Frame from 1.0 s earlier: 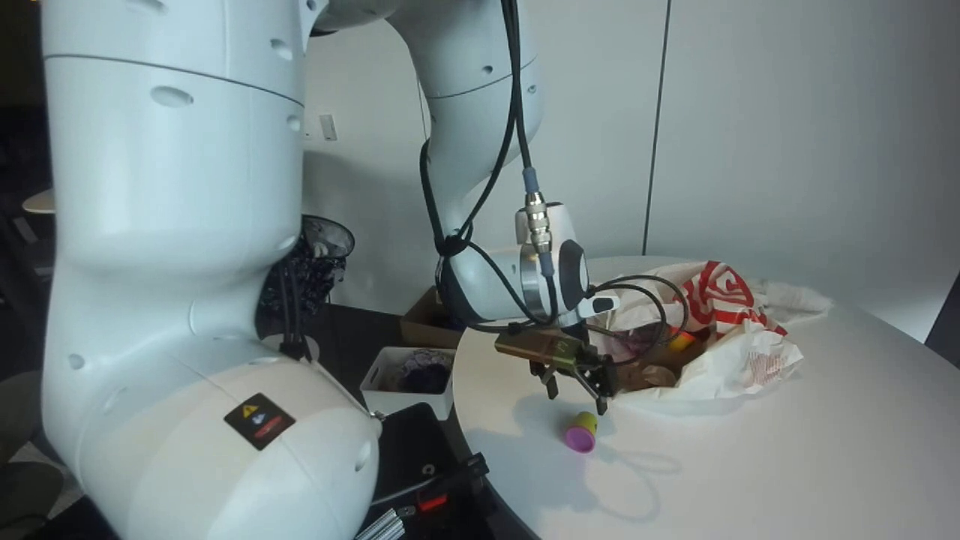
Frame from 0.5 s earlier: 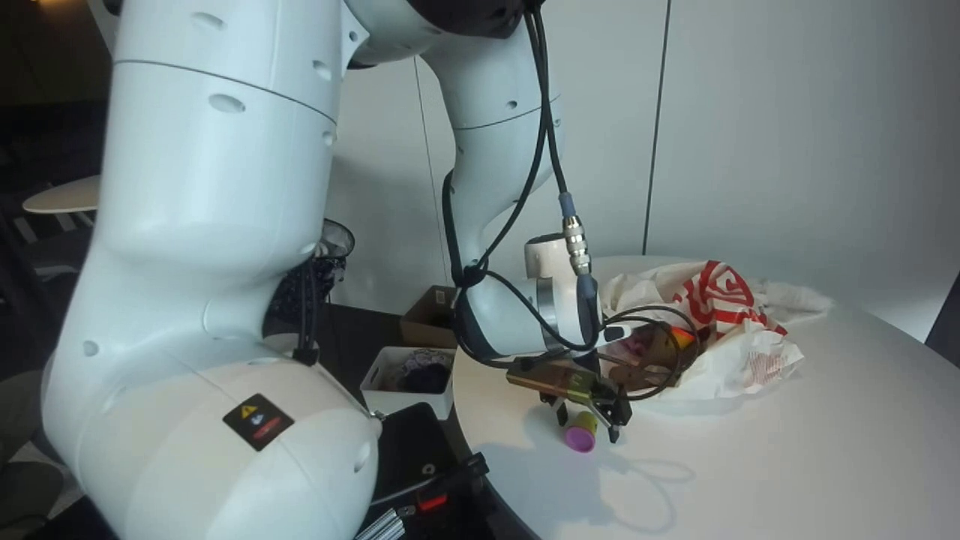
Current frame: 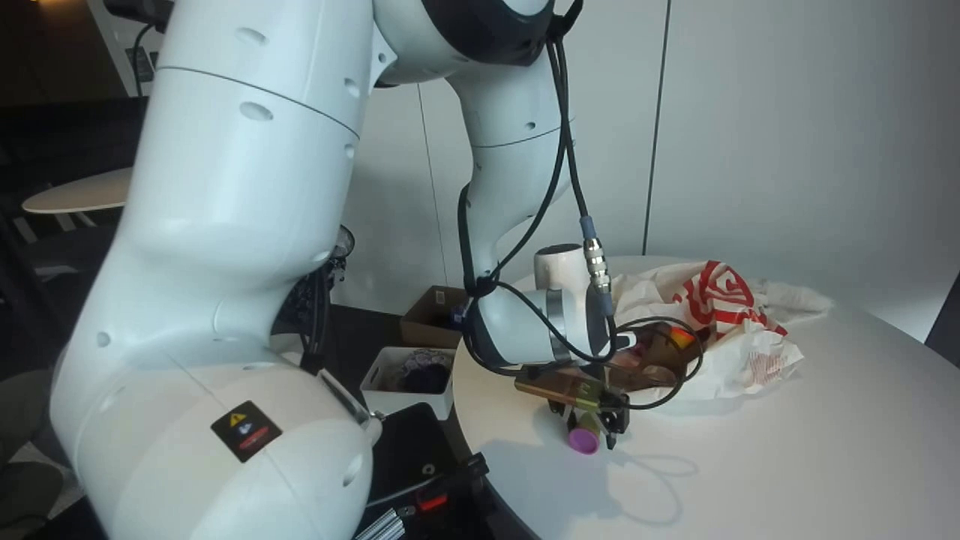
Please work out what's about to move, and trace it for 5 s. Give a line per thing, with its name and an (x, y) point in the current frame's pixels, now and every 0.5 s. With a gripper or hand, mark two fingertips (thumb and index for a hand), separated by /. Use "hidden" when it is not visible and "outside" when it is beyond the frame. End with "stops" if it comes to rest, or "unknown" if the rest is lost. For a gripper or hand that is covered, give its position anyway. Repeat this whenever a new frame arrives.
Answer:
yellow tub with purple lid: (585, 434) (600, 418) (613, 368) (620, 346) stops
human hand: outside outside (29, 387)/(39, 397) outside outside outside outside (31, 351)/(46, 372) (37, 356)/(51, 374) (28, 354)/(44, 369) (25, 363)/(35, 377)
gripper: (609, 443)/(572, 432) (615, 425)/(593, 419) (636, 351)/(614, 348) (628, 352)/(608, 347) (647, 347)/(622, 342) (661, 328)/(619, 323) (608, 337)/(567, 331) (599, 346)/(559, 341) (611, 338)/(573, 334) (619, 335)/(589, 334) (607, 333)/(599, 333)

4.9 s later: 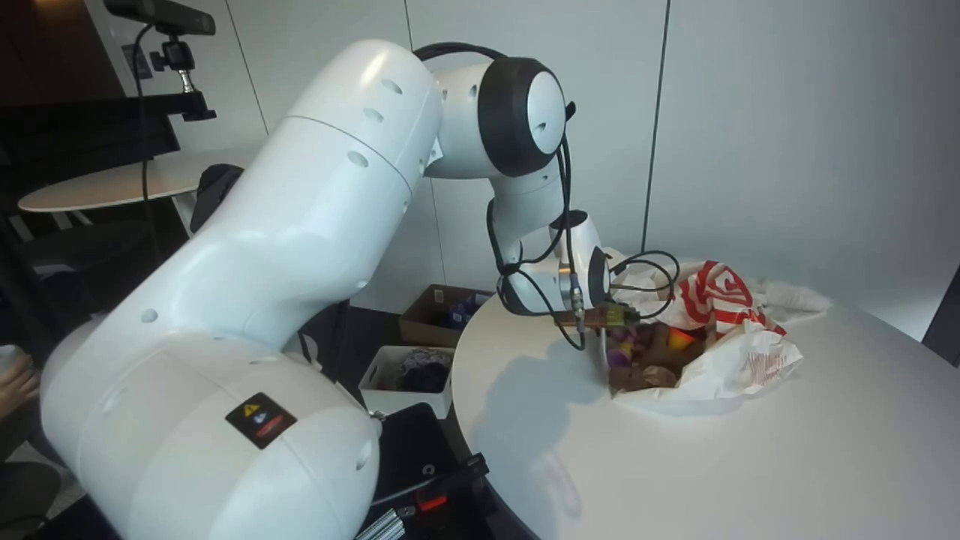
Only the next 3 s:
white and red plastic bag: (698, 333) (694, 334) (689, 331) (654, 312) (638, 312) (627, 317) (621, 320)
brown plush toy: (650, 368) (644, 366) (640, 360) (611, 324) (605, 332) (590, 345) (576, 351)
orange toy fruit: (679, 341) (675, 339) (672, 336) (644, 323) (627, 327) (615, 329) (607, 328)
purple toy: (624, 345) (619, 342) (622, 337) (614, 296) (602, 300) (589, 314) (582, 321)
human hand: (26, 359)/(39, 374) (19, 391)/(12, 400) outside outside outside outside outside
gripper: (607, 333)/(597, 333) (593, 335)/(593, 335) (598, 315)/(598, 315) (594, 264)/(594, 263) (597, 248)/(596, 247) (589, 291)/(589, 290) (597, 304)/(578, 293)

